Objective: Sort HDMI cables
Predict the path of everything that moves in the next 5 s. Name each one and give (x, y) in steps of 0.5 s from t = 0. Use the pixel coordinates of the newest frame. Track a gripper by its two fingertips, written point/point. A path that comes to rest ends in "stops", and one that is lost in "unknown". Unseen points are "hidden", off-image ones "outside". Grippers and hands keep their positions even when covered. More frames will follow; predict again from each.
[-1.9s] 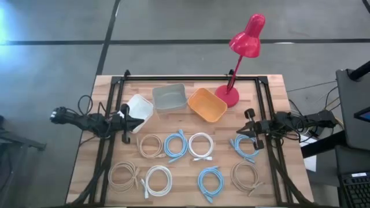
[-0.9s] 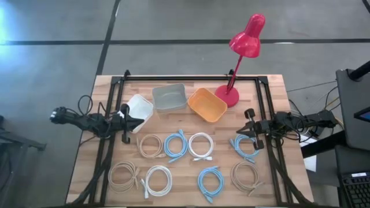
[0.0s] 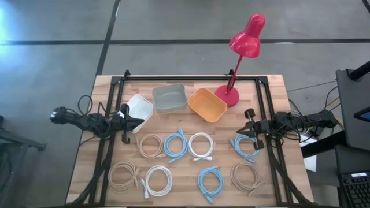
robot's left gripper: (144, 122)/(144, 122) (144, 122)/(144, 122) (144, 122)/(144, 122) (144, 122)/(144, 122) (144, 122)/(144, 122) (144, 122)/(144, 122) (144, 122)/(144, 122) (144, 122)/(144, 122) (144, 116)/(144, 117) (148, 116)/(149, 122) (152, 128)/(153, 134)
robot's right gripper: (236, 132)/(236, 132) (236, 132)/(236, 132) (236, 132)/(236, 132) (236, 132)/(236, 132) (236, 132)/(236, 132) (237, 132)/(237, 132) (237, 132)/(237, 132) (237, 131)/(237, 131) (239, 129)/(239, 129) (238, 122)/(237, 121) (237, 121)/(237, 117)

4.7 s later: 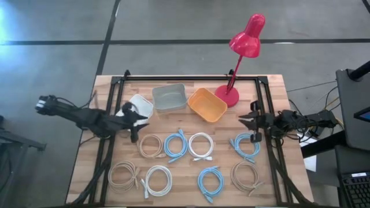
small beige coiled cable: (151, 146) (151, 146) (151, 146) (159, 146) (161, 127) (151, 112) (138, 110) (135, 112) stops
blue coiled cable: (176, 146) (176, 146) (176, 146) (184, 136) (193, 125) stops
small white coiled cable: (201, 146) (201, 146) (201, 146) (209, 145) (213, 146) stops
robot's left gripper: (148, 118)/(150, 124) (154, 132)/(155, 139) (155, 132)/(156, 140) (160, 135)/(160, 136) (159, 117)/(160, 118) (143, 101)/(144, 102) (127, 103)/(128, 103) (124, 106)/(127, 107) (126, 103)/(131, 105) (141, 119)/(143, 124) (133, 152)/(134, 157)
robot's right gripper: (238, 119)/(239, 117) (235, 123)/(235, 117) (234, 122)/(235, 114) (234, 122)/(234, 114) (231, 124)/(231, 117) stops

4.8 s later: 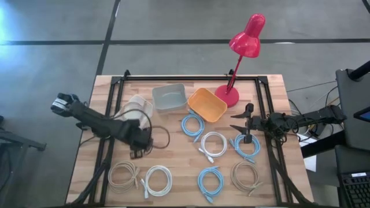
large beige coiled cable: (123, 177) (123, 177) (127, 175) (133, 170) (140, 164) (140, 164) (141, 160) (141, 141) (142, 119) (140, 110) (137, 109)
large white coiled cable: (157, 181) (157, 181) (161, 180) (166, 179) (172, 179) stops
robot's left gripper: (140, 139)/(140, 144) (127, 159)/(127, 164) (129, 161)/(129, 165) (141, 153)/(141, 153) (142, 148)/(142, 148) (139, 149)/(140, 156) (138, 149)/(139, 153) (138, 136)/(138, 137) (141, 108)/(142, 109) (128, 101)/(129, 102) (123, 107)/(126, 109)

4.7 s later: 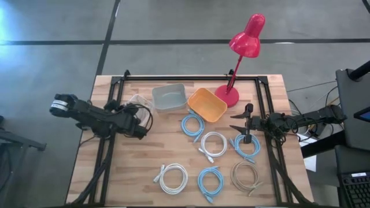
blue coiled cable: (193, 125) (193, 125) (193, 125) (193, 125) (193, 125) (193, 125) (193, 125) (193, 125) (193, 125) (193, 125) (189, 117)
robot's left gripper: (126, 105)/(127, 106) (123, 106)/(126, 109) (128, 103)/(135, 108) (126, 105)/(132, 110) (134, 103)/(140, 109) (164, 114)/(167, 121) (174, 124)/(176, 131) (181, 125)/(182, 133) (184, 128)/(185, 136) (189, 131)/(189, 138) (188, 134)/(188, 135)
robot's right gripper: (229, 125)/(230, 118) (229, 125)/(230, 118) (229, 125)/(230, 118) (229, 125)/(230, 118) (229, 125)/(230, 118) (229, 125)/(230, 118) (229, 125)/(230, 118) (229, 124)/(229, 117) (220, 128)/(221, 121) (213, 133)/(213, 126) (209, 135)/(210, 128)

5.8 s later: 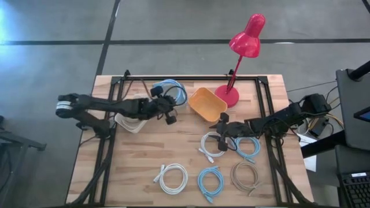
blue coiled cable: (210, 183) (210, 183) (210, 183) (210, 183) (210, 183) (210, 183) (210, 180) (201, 160) (196, 141) (195, 134) (196, 131)
robot's left gripper: (174, 100)/(175, 100) (174, 99)/(174, 99) (174, 95)/(177, 98) (175, 94)/(178, 99) (168, 101)/(171, 106) (165, 105)/(167, 109) (166, 106)/(169, 110) (174, 111)/(176, 116) (183, 122)/(184, 127) (186, 122)/(186, 126) (186, 121)/(187, 124)
robot's right gripper: (208, 135)/(209, 129) (208, 135)/(208, 129) (208, 135)/(209, 129) (207, 141)/(207, 134) (209, 166)/(207, 159) (210, 176)/(208, 168) (208, 170)/(207, 167) (200, 148)/(200, 147) (196, 126)/(196, 124) (195, 120)/(195, 118) (194, 119)/(194, 117)

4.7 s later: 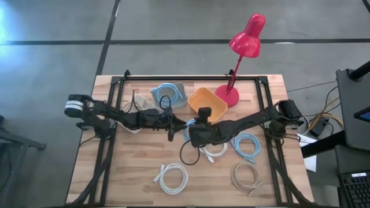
blue coiled cable: (195, 132) (196, 130) (197, 127) (183, 109) (169, 95) (166, 95) (169, 96) stops
robot's left gripper: (187, 122)/(187, 126) (186, 122)/(187, 124) (186, 120)/(186, 120) (176, 103)/(176, 104) (169, 99)/(170, 100) (171, 103)/(172, 104) stops
robot's right gripper: (194, 119)/(195, 118) (194, 118)/(194, 116) (193, 115)/(194, 113) (185, 102)/(186, 101) (180, 87)/(181, 86) (176, 89)/(177, 88) (178, 92)/(181, 88) (195, 105)/(197, 100) (218, 122)/(221, 119) (235, 147)/(238, 145) (237, 150)/(240, 148)

